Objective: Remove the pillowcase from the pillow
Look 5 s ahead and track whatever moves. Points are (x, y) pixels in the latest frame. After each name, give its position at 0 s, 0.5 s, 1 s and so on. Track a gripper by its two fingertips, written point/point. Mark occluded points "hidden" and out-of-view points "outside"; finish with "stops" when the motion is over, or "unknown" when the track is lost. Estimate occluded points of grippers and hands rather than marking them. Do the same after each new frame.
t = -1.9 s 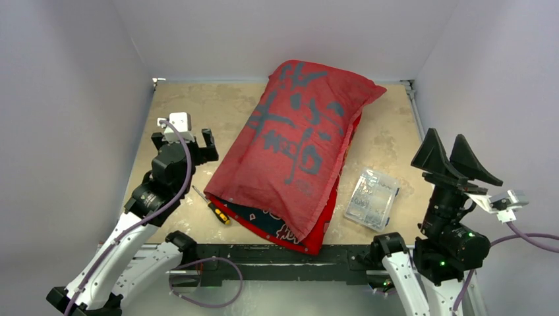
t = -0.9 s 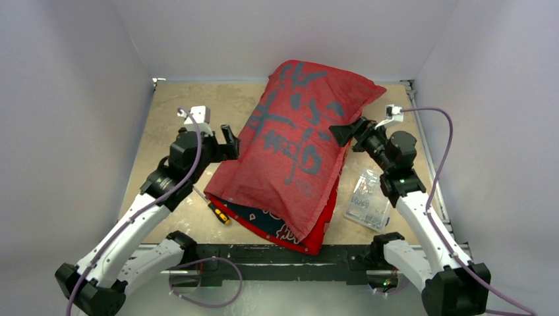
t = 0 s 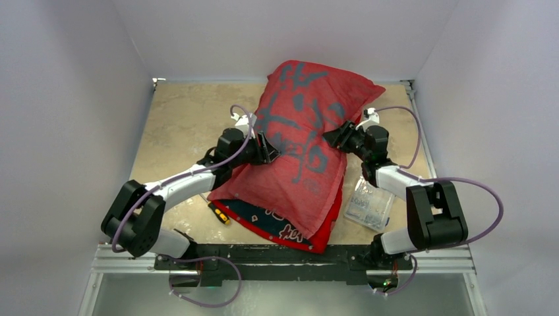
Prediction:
red patterned pillowcase: (295, 154) (312, 149) (274, 144) (248, 135) (249, 135) (249, 135) (249, 135) (249, 135) (249, 132) (254, 128) (255, 127)
robot's left gripper: (272, 153)/(280, 153) (291, 147)/(293, 148) (264, 152)/(266, 152) (228, 143)/(230, 143) (228, 141)/(244, 140) (225, 144)/(252, 147) (219, 155)/(245, 159) (217, 158)/(243, 164) (216, 159)/(242, 164) (216, 162)/(242, 167) (219, 164)/(245, 170)
robot's right gripper: (324, 134)/(333, 137) (332, 111)/(332, 111) (280, 97)/(280, 97) (257, 94)/(257, 94) (260, 91)/(280, 87) (288, 115)/(309, 109) (300, 147)/(318, 149) (307, 163)/(312, 164) (313, 136)/(313, 136) (333, 110)/(334, 111) (320, 106)/(340, 113)

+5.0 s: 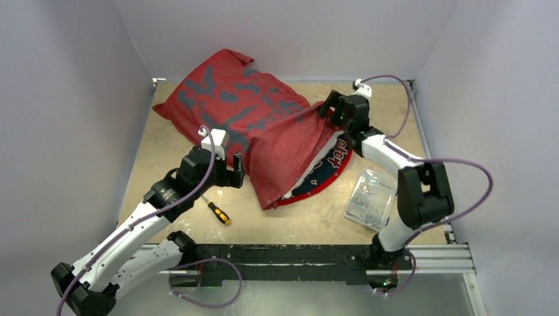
robot's left gripper: (219, 164)/(245, 170) (220, 165)/(246, 171) (221, 165)/(246, 171) (221, 165)/(246, 172) (222, 166)/(247, 172) (223, 166)/(248, 172) (225, 167)/(249, 174) (241, 171)/(263, 176) (254, 170)/(270, 173) (249, 145)/(251, 146) (221, 127)/(222, 127)
robot's right gripper: (319, 108)/(340, 115) (322, 124)/(342, 129) (320, 150)/(337, 157) (321, 149)/(338, 160) (321, 146)/(336, 156) (311, 142)/(326, 149) (303, 157)/(316, 162) (295, 152)/(295, 152) (296, 153)/(296, 153) (298, 152)/(298, 152) (301, 156)/(301, 156)

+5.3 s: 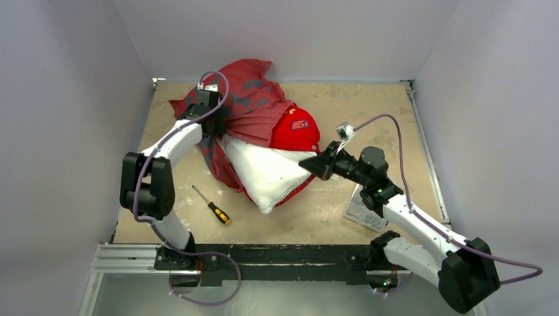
red patterned pillowcase: (245, 120) (247, 121) (239, 122) (234, 121) stops
white pillow: (253, 141) (253, 144) (241, 141) (236, 140) (238, 138) (240, 136) (241, 135) (239, 138) (238, 143) (242, 141) (247, 134)
robot's left gripper: (216, 129)/(218, 129) (211, 117)/(235, 116) (230, 141)/(256, 144) (236, 163)/(261, 167) (256, 165)/(258, 165) (250, 156)/(251, 156) (252, 148)/(253, 148) (242, 150)/(243, 150) (227, 155)/(228, 155) (255, 153)/(256, 153) (275, 143)/(276, 143)
robot's right gripper: (300, 161)/(300, 161) (289, 165)/(289, 165) (277, 166)/(277, 166) (270, 168)/(271, 168) (268, 169)/(268, 169) (266, 158)/(276, 152) (286, 133)/(304, 132) (297, 135)/(317, 139) (294, 139)/(311, 142) (301, 121)/(321, 122) (278, 143)/(298, 138)

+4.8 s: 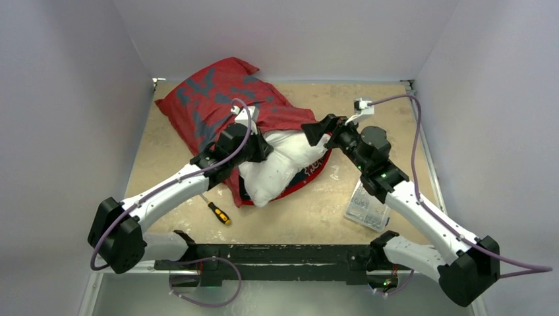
red patterned pillowcase: (235, 121) (232, 120) (233, 120) (234, 118) (237, 117) (243, 118) (254, 116) (251, 119) (248, 120) (243, 120) (242, 121)
white pillow: (248, 134) (245, 133) (244, 132) (244, 131) (246, 130) (252, 132) (265, 138) (255, 141) (248, 145) (241, 150) (238, 153)
robot's left gripper: (270, 147)/(271, 147) (273, 144)/(274, 144) (268, 146)/(269, 147) (222, 135)/(239, 134) (215, 166)/(234, 163) (229, 161)/(230, 161) (218, 147)/(219, 147) (201, 136)/(216, 127) (195, 135)/(215, 130) (214, 151)/(233, 149) (235, 172)/(256, 173)
robot's right gripper: (302, 125)/(322, 123) (270, 154)/(291, 150) (267, 156)/(274, 155) (273, 154)/(273, 154) (282, 140)/(282, 140) (289, 139)/(289, 139) (303, 149)/(303, 149) (268, 154)/(268, 154) (228, 170)/(236, 157) (262, 136)/(282, 127) (263, 162)/(270, 158)

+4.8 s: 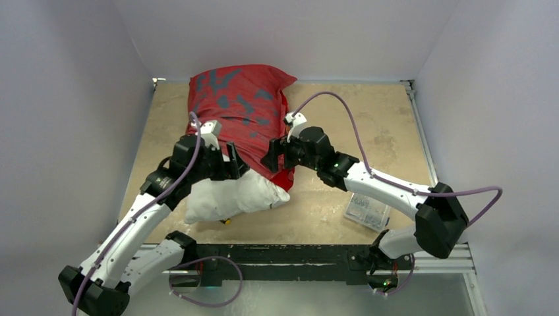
red patterned pillowcase: (242, 120) (242, 122) (253, 121) (275, 117) (286, 114) (289, 113) (277, 114) (251, 120) (247, 124) (250, 126) (251, 130)
white pillow: (238, 152) (238, 154) (246, 156) (259, 160) (271, 164) (281, 167) (283, 169) (286, 169) (288, 169) (290, 169) (295, 168)
robot's left gripper: (229, 166)/(248, 166) (236, 176)/(258, 177) (241, 174)/(242, 174) (228, 172)/(229, 172) (246, 185)/(246, 186) (257, 173)/(271, 179) (243, 173)/(263, 173) (260, 181)/(276, 181) (225, 155)/(249, 151) (209, 155)/(231, 146) (222, 152)/(235, 145)
robot's right gripper: (261, 160)/(280, 151) (265, 162)/(265, 162) (288, 136)/(288, 136) (328, 106)/(328, 106) (333, 96)/(333, 96) (329, 79)/(350, 82) (293, 119)/(313, 119) (261, 105)/(281, 101) (261, 134)/(286, 129) (262, 169)/(281, 166) (270, 165)/(271, 165)

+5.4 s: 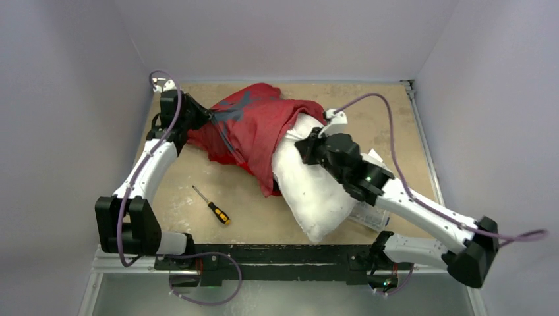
red patterned pillowcase: (252, 133) (250, 141) (244, 148) (235, 150) (228, 148) (222, 148) (210, 156) (197, 166) (197, 167) (200, 167) (195, 165)
white pillow: (299, 167) (305, 174) (308, 179) (302, 181) (289, 178) (279, 177) (275, 174) (274, 171) (273, 175) (272, 183) (271, 188)
robot's left gripper: (209, 113)/(210, 112) (198, 115)/(198, 115) (194, 124)/(195, 124) (182, 127)/(185, 125) (203, 93)/(225, 91) (238, 119)/(256, 123) (210, 113)/(210, 113) (176, 120)/(177, 120) (211, 109)/(211, 109) (231, 112)/(233, 112) (185, 109)/(204, 107)
robot's right gripper: (297, 142)/(297, 142) (312, 143)/(313, 143) (315, 147)/(316, 147) (313, 151)/(314, 151) (280, 156)/(280, 156) (270, 167)/(270, 166) (278, 157)/(278, 157) (292, 153)/(292, 153) (284, 157)/(285, 156) (254, 143)/(272, 128) (235, 167)/(251, 152)

